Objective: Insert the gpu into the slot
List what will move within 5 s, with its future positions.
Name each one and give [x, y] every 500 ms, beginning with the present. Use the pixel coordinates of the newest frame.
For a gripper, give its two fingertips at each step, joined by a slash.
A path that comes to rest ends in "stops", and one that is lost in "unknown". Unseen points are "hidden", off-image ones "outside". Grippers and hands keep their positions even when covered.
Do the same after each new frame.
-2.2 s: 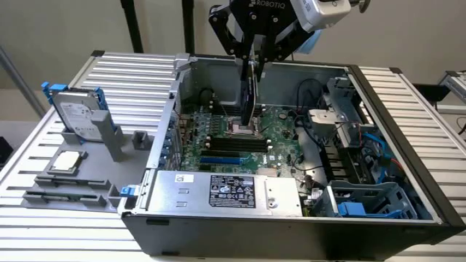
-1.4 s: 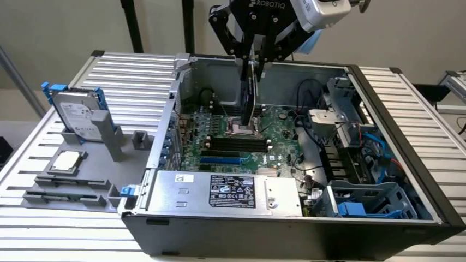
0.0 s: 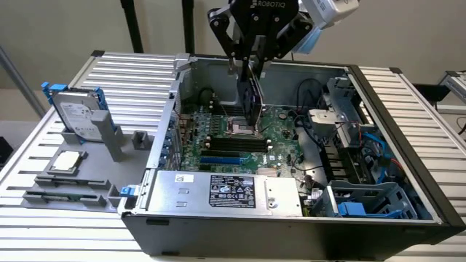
graphics card with black cooler: [248, 90] [247, 90] [246, 90] [246, 90] [245, 90] [244, 90] [243, 91] [243, 92] [242, 93] stops
gripper: [252, 77]/[242, 77] [252, 77]/[242, 78] [251, 77]/[241, 79] [250, 78]/[241, 79] [249, 78]/[241, 81] [249, 80]/[241, 83] [249, 83]/[241, 86] [248, 85]/[241, 89] [248, 88]/[242, 93] [248, 90]/[243, 95] [247, 91]/[243, 96]

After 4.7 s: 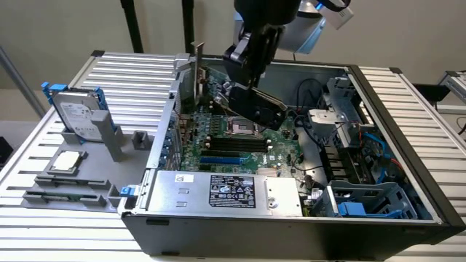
graphics card with black cooler: [240, 95] [240, 95] [239, 96] [239, 97] [238, 99] [238, 102] [236, 105] [233, 109] [230, 112] [228, 116] [227, 118]
gripper: [248, 91]/[243, 96] [247, 91]/[243, 96] [247, 90]/[243, 95] [246, 91]/[244, 97] [246, 93]/[244, 99] [245, 96]/[244, 102] [244, 98]/[244, 105] [240, 101]/[240, 108] [236, 105]/[235, 111] [234, 108]/[234, 115] [234, 112]/[234, 118]

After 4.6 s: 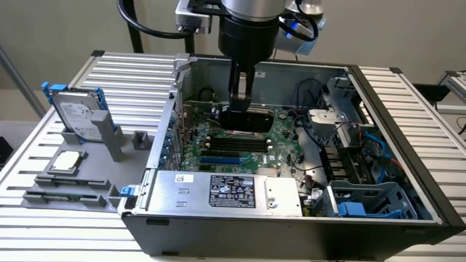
graphics card with black cooler: [228, 116] [227, 119] [227, 122] [225, 125] [223, 128] [221, 131] [220, 134] [219, 137] [218, 140] stops
gripper: [234, 109]/[234, 115] [234, 112]/[234, 119] [234, 116]/[234, 122] [232, 119]/[232, 126] [228, 122]/[228, 129] [227, 125]/[227, 132] [227, 128]/[226, 135] [226, 131]/[226, 137] stops

